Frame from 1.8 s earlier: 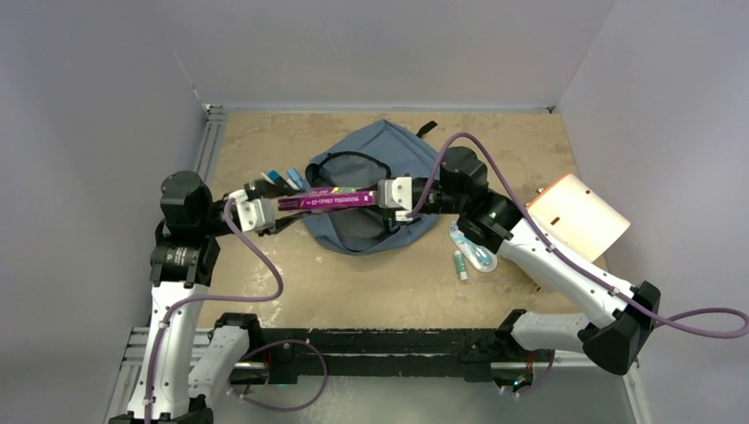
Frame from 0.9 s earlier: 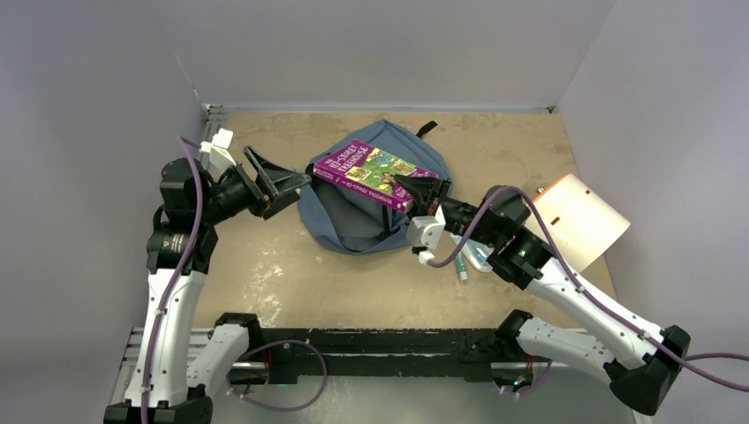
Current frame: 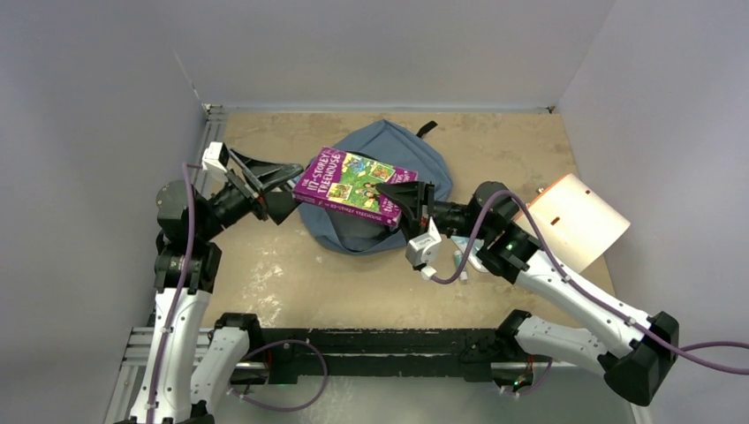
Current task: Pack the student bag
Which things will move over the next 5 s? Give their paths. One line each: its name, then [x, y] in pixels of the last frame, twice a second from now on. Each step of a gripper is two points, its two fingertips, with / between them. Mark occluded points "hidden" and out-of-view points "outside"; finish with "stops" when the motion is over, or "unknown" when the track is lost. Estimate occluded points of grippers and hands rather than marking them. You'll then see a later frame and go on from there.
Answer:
purple paperback book: [355, 187] [332, 190] [329, 185] [328, 183] [329, 185] [311, 181] [278, 194] [249, 211] [231, 218] stops
robot's left gripper: [307, 190]/[301, 165] [305, 187]/[296, 162] [303, 183]/[297, 169] [302, 182]/[299, 174] [304, 187]/[302, 180] [286, 180]/[287, 173] [258, 194]/[262, 188] [221, 214]/[227, 207] [212, 220]/[217, 213] stops
robot's right gripper: [374, 195]/[375, 188] [357, 196]/[357, 188] [352, 185]/[351, 177] [349, 181]/[348, 173] [366, 199]/[362, 162] [381, 209]/[398, 167] [351, 153]/[380, 134] [335, 192]/[358, 170] [339, 200]/[358, 176] [348, 208]/[363, 186] [352, 193]/[357, 186]

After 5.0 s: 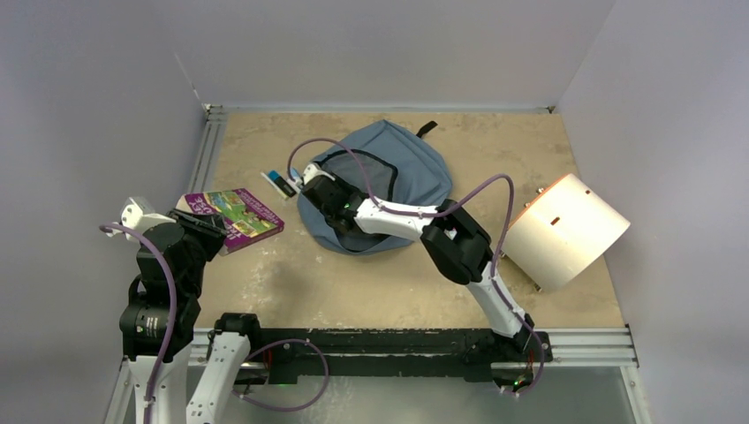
purple paperback book: [232, 220] [264, 212] [304, 192] [327, 183] [344, 180] [350, 166] [369, 163] [383, 167] stops
robot's left gripper: [214, 221]/[219, 213] [245, 213]/[250, 206] [284, 194]/[288, 188] [308, 181]/[312, 176] [324, 178]/[327, 174] [333, 165]/[336, 160] [362, 161]/[366, 157] [373, 160]/[377, 156] [372, 167]/[380, 160] [363, 174]/[379, 163] [347, 174]/[365, 163]
robot's right gripper: [353, 192]/[356, 186] [360, 168]/[360, 168] [364, 151]/[364, 151] [362, 148]/[362, 148] stops

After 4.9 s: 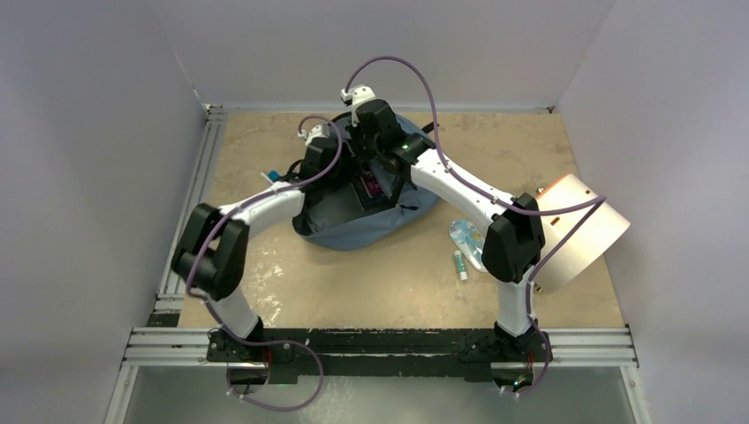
robot's left gripper: [349, 177]/[368, 166] [313, 188]/[333, 178] [287, 223]/[312, 216] [293, 227]/[302, 224] [301, 227]/[303, 227] [301, 226]/[302, 225] [301, 226]/[302, 226] [301, 227]/[303, 226] [301, 227]/[303, 227] [296, 230]/[298, 230] [284, 225]/[297, 222]
robot's right gripper: [358, 143]/[358, 143] [359, 151]/[359, 151] [359, 156]/[359, 156] [361, 157]/[361, 157] [353, 167]/[357, 164] [381, 137]/[397, 135] [413, 150]/[425, 151] [388, 168]/[393, 167] [356, 192]/[360, 190] [387, 175]/[401, 172] [405, 188]/[431, 195]

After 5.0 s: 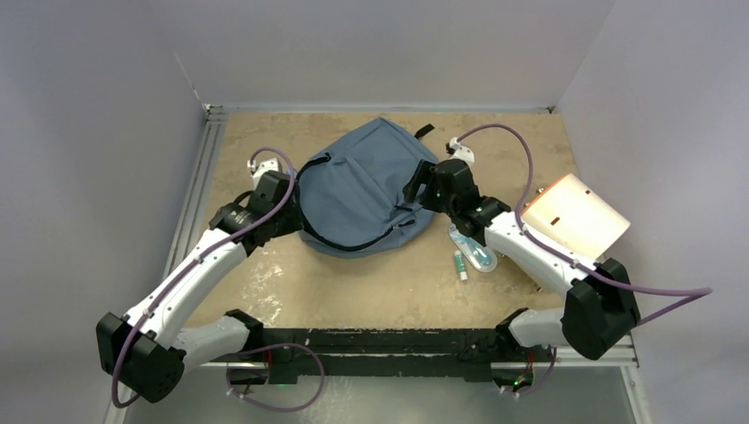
robot's left gripper: [284, 224]/[297, 221] [337, 211]/[349, 214] [393, 223]/[402, 233] [409, 221]/[416, 234] [407, 217]/[415, 232] [406, 216]/[410, 227] [406, 216]/[406, 218] [398, 214]/[399, 215] [387, 226]/[388, 227] [387, 227]/[388, 229] [365, 232]/[367, 233]
robot's right gripper: [406, 188]/[431, 195] [423, 193]/[447, 205] [426, 201]/[448, 213] [423, 202]/[441, 213] [425, 201]/[441, 211] [426, 202]/[441, 211] [427, 203]/[441, 212] [429, 202]/[443, 210] [423, 203]/[440, 214] [424, 212]/[431, 217] [428, 213]/[428, 213]

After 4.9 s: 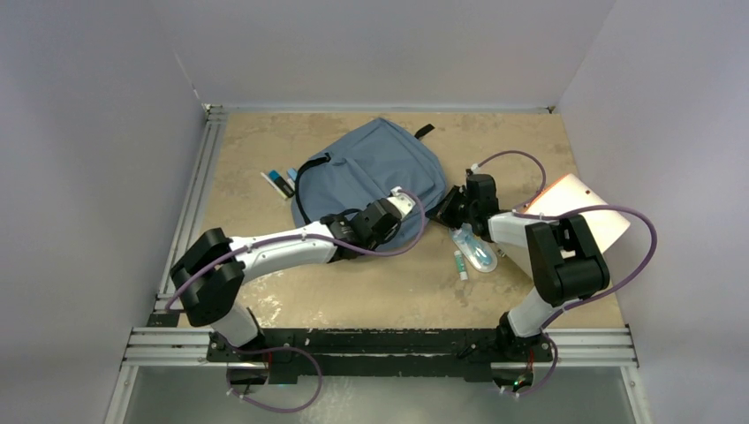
robot's left gripper: [369, 231]/[370, 232] [373, 219]/[391, 228] [374, 219]/[393, 221] [376, 217]/[395, 218] [384, 217]/[396, 217] [387, 217]/[390, 217] [385, 216]/[387, 216] [371, 221]/[373, 221] [346, 225]/[348, 225] [318, 228]/[320, 228] [316, 231]/[317, 231]
robot's right gripper: [428, 213]/[428, 213] [428, 213]/[428, 213] [428, 213]/[428, 213] [428, 213]/[428, 213] [428, 213]/[428, 213] [428, 213]/[428, 213] [428, 213]/[428, 213] [427, 213]/[427, 213] [429, 212]/[429, 212] [435, 205]/[435, 205] [444, 171]/[460, 175]

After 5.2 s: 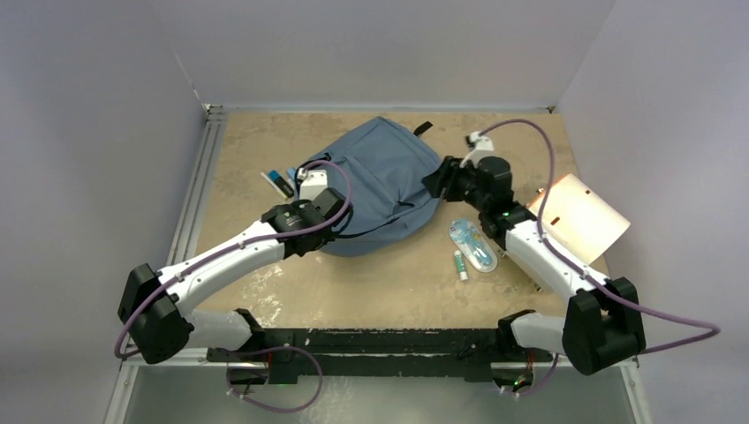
robot's left gripper: [315, 230]/[317, 230] [316, 226]/[318, 226] [320, 225]/[322, 224] [320, 224]/[322, 224] [315, 222]/[317, 222] [303, 201]/[305, 200] [293, 184]/[295, 184] [299, 171]/[301, 171] [304, 171]/[306, 171] stops
robot's right gripper: [422, 180]/[438, 179] [364, 245]/[372, 221] [340, 244]/[345, 217] [338, 240]/[341, 220] [341, 235]/[341, 234] [351, 240]/[351, 239] [366, 246]/[366, 246] [362, 259]/[362, 235] [324, 221]/[336, 211] [307, 223]/[321, 221] [307, 211]/[315, 209]

